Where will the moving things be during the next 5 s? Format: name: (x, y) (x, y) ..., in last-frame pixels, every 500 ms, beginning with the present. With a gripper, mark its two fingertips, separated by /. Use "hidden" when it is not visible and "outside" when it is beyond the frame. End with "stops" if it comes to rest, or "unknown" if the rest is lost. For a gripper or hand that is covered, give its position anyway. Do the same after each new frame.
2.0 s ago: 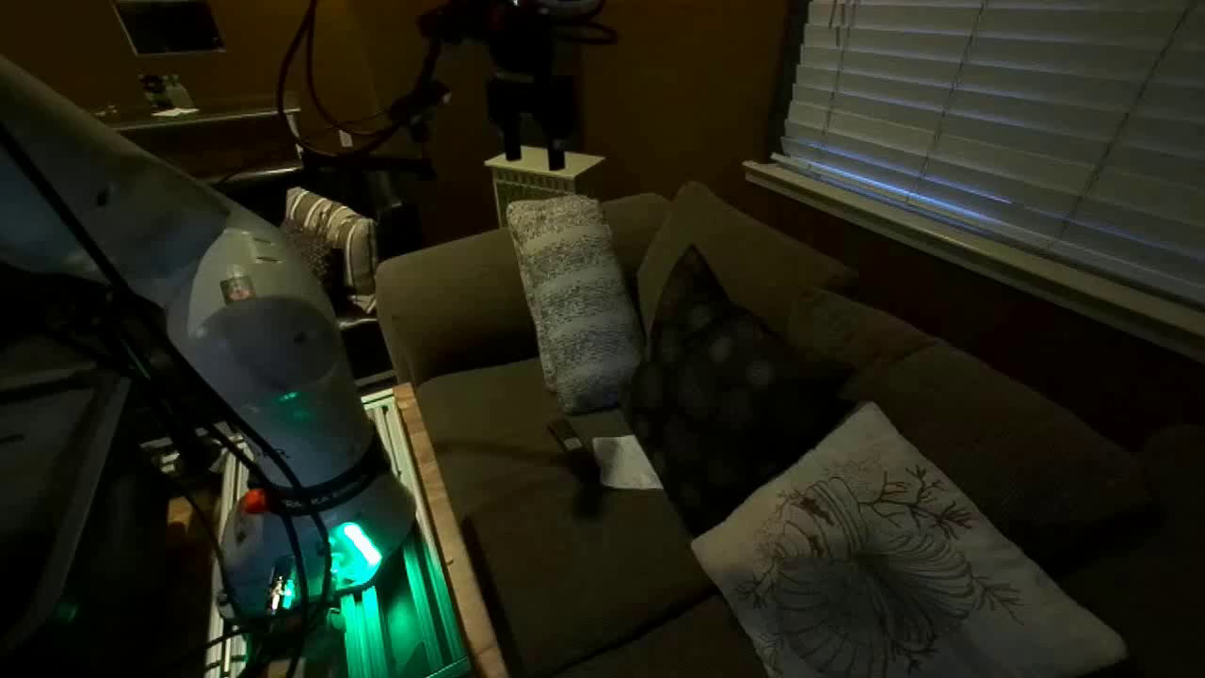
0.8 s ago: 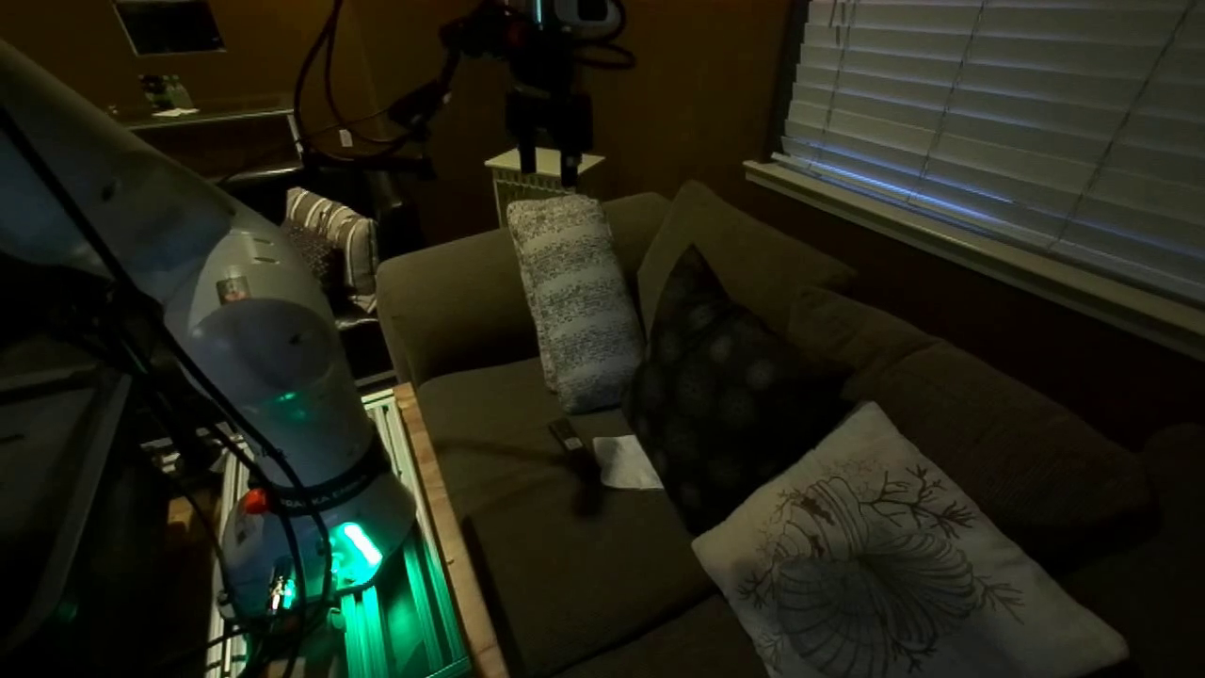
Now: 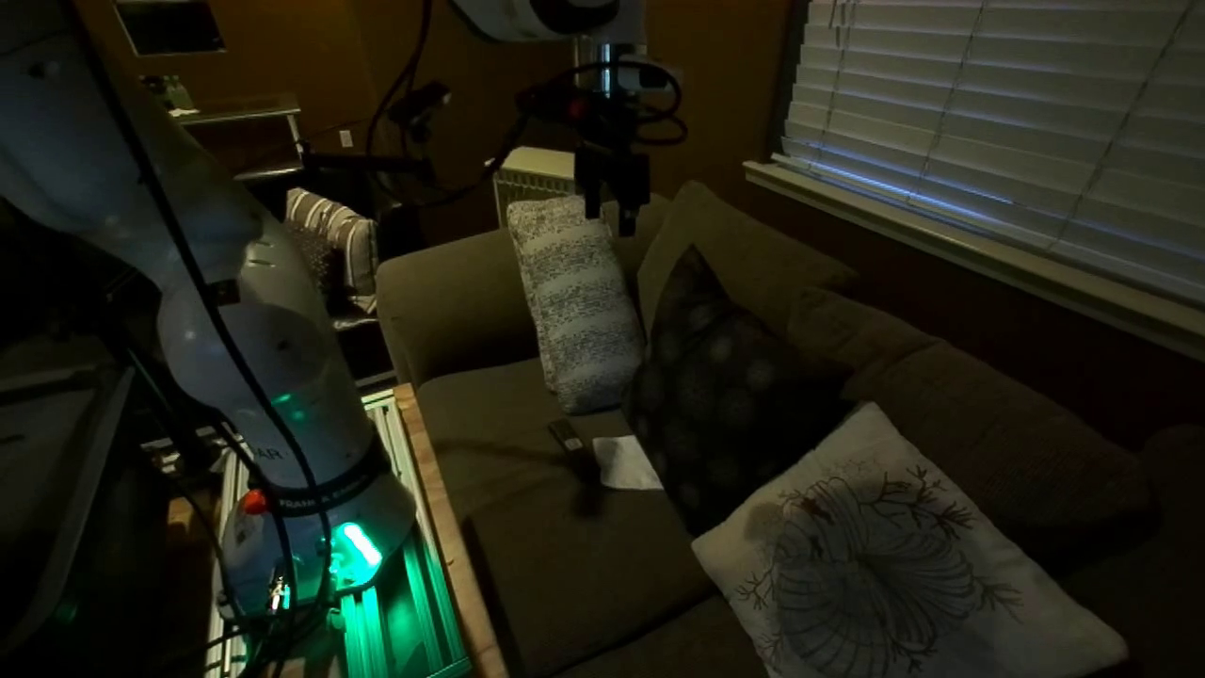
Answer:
gripper: (629, 234)/(597, 219) (644, 252)/(614, 237) (645, 255)/(615, 240) (645, 255)/(615, 240) (645, 255)/(615, 240) (645, 255)/(615, 240) (646, 256)/(617, 241) (684, 271)/(657, 252) (698, 291)/(670, 269) (704, 315)/(679, 289) (705, 320)/(680, 294)

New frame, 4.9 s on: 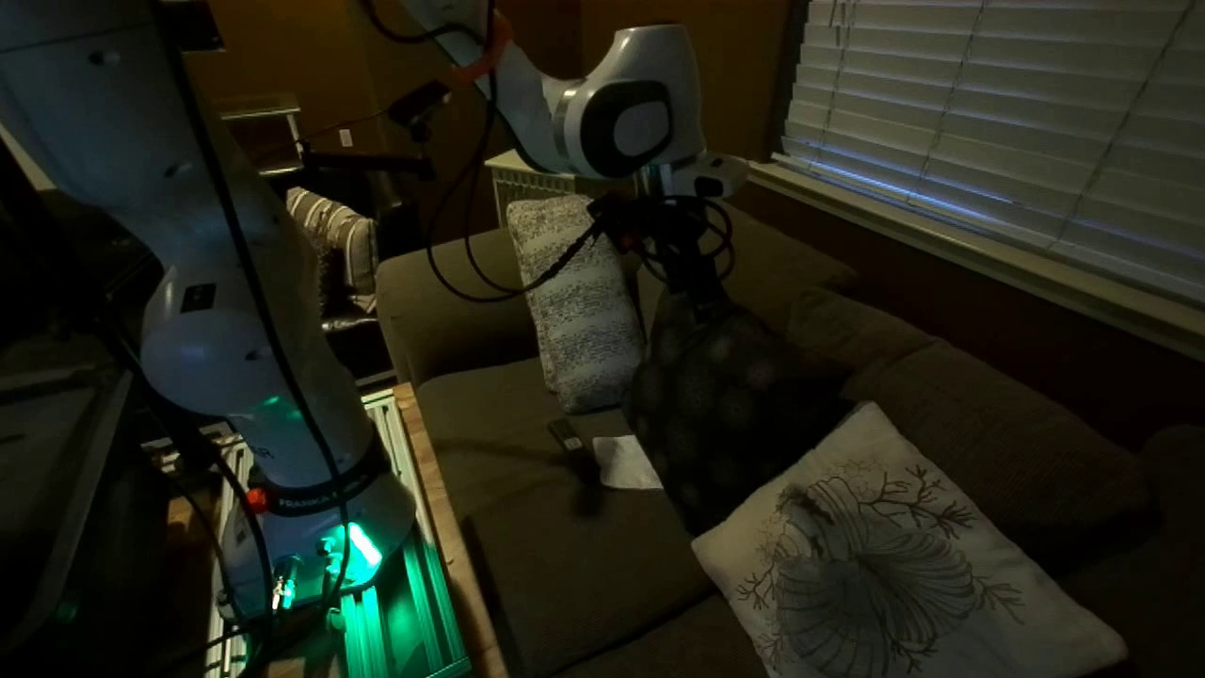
gripper: (704, 320)/(680, 294) (708, 322)/(684, 295) (721, 333)/(700, 301) (741, 323)/(723, 290) (748, 335)/(736, 303) (755, 344)/(743, 314) (758, 351)/(751, 321) (757, 354)/(754, 335) (759, 347)/(758, 344) (753, 341)/(753, 340) (724, 316)/(724, 314)

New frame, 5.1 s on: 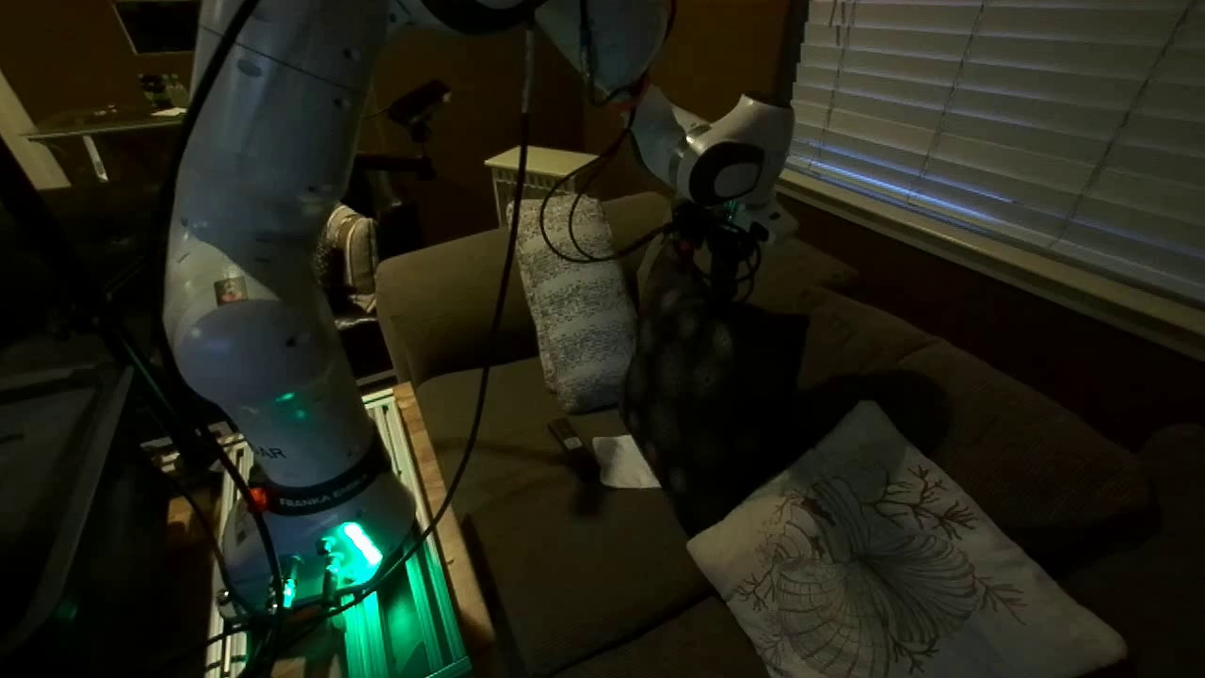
black patterned pillow: (712, 388) (696, 390) (679, 390) (662, 391) (646, 392) (645, 411) (667, 452) (699, 496) (710, 509) (722, 522) (735, 534)
gripper: (715, 313)/(714, 312) (695, 308)/(695, 307) (674, 299)/(674, 298) (651, 296)/(651, 295) (641, 292)/(641, 291) (631, 282)/(632, 280) (660, 308)/(661, 306) (693, 345)/(693, 343) (723, 391)/(722, 389) (724, 392)/(722, 390) (720, 404)/(719, 401)

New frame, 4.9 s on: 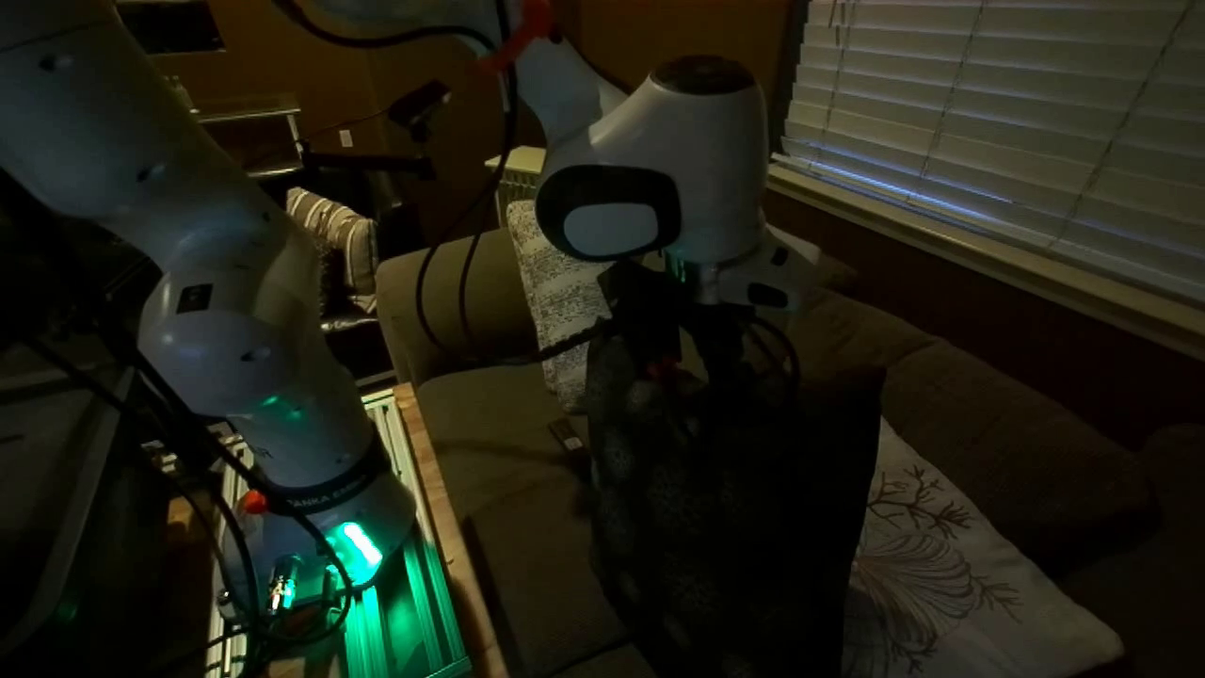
black patterned pillow: (730, 531) (748, 544) (765, 557) (783, 569) (802, 577) (821, 585) (827, 593) stops
gripper: (723, 394)/(721, 392) (725, 438)/(724, 435) (759, 470)/(758, 467) (813, 509)/(812, 506) (862, 539)/(861, 536) (891, 555)/(890, 552) (942, 547)/(923, 511) (956, 504)/(923, 435) (922, 477)/(907, 415) stops

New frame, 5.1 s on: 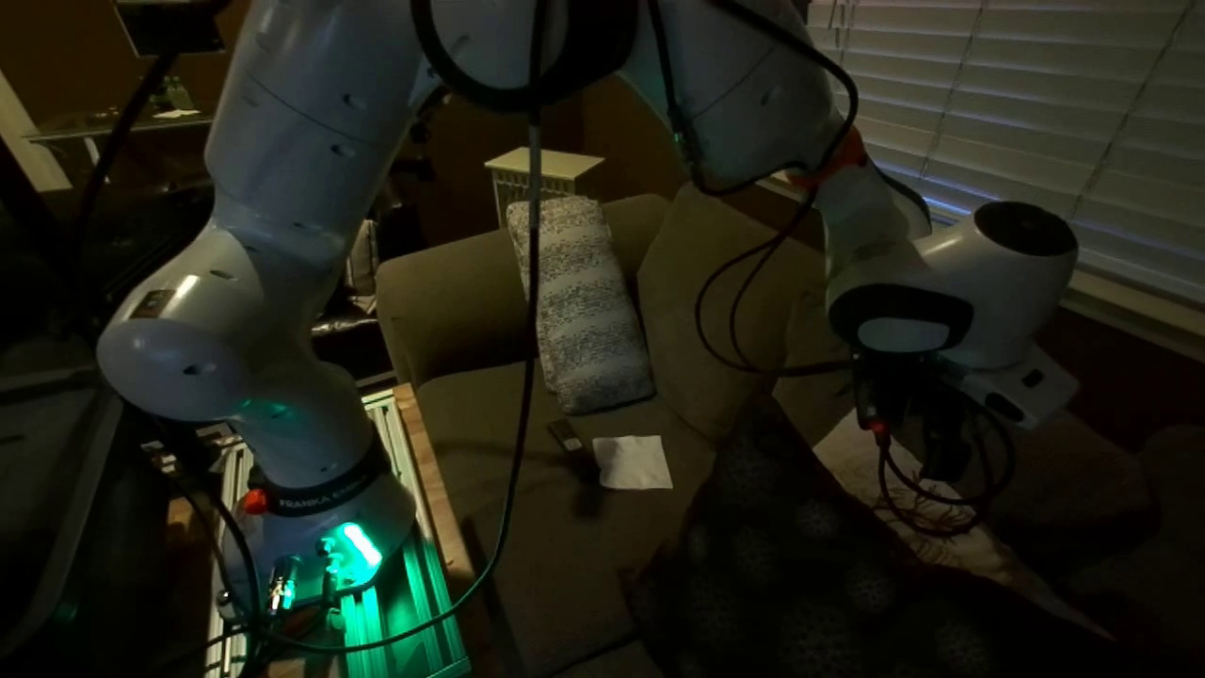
white pillow with seashell print: (881, 576) (881, 576) (881, 576) (881, 576) (881, 576) (881, 574) (881, 554) (880, 516) (876, 482) (876, 484) (868, 475)
gripper: (928, 476)/(916, 418) (934, 488)/(926, 433) (914, 494)/(909, 443) (911, 499)/(909, 458) (920, 482)/(921, 468) (923, 437)/(923, 436) (899, 412)/(899, 412) (866, 366)/(866, 365) (838, 340)/(838, 340) (842, 347)/(842, 346) (827, 340)/(827, 340)

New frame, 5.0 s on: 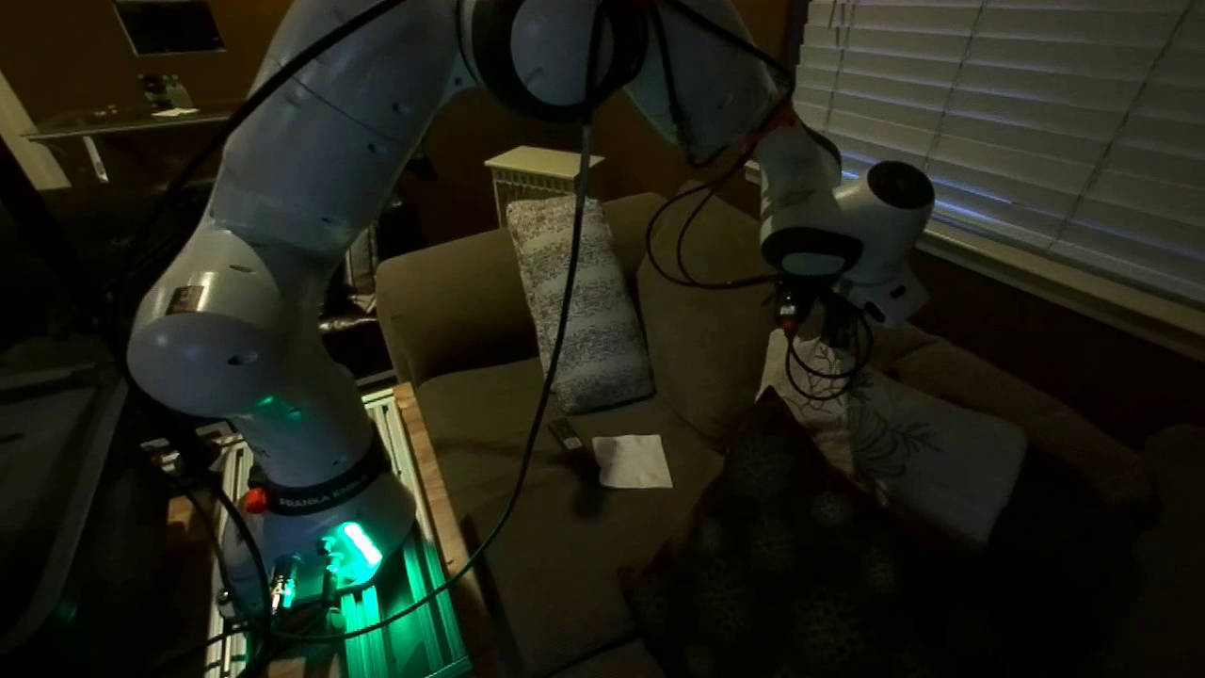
white pillow with seashell print: (868, 475) (851, 456) (832, 430) (819, 413) (815, 409) (795, 404) (768, 394) (760, 385) (752, 376) (749, 366) (744, 352)
gripper: (827, 340)/(827, 340) (802, 326)/(802, 326) (787, 301)/(787, 301) (768, 279)/(768, 279) (762, 281)/(762, 281) (732, 290)/(732, 289) (702, 284)/(702, 283) (697, 261)/(697, 260) (699, 265)/(699, 264) (704, 250)/(704, 249) (709, 234)/(709, 233)

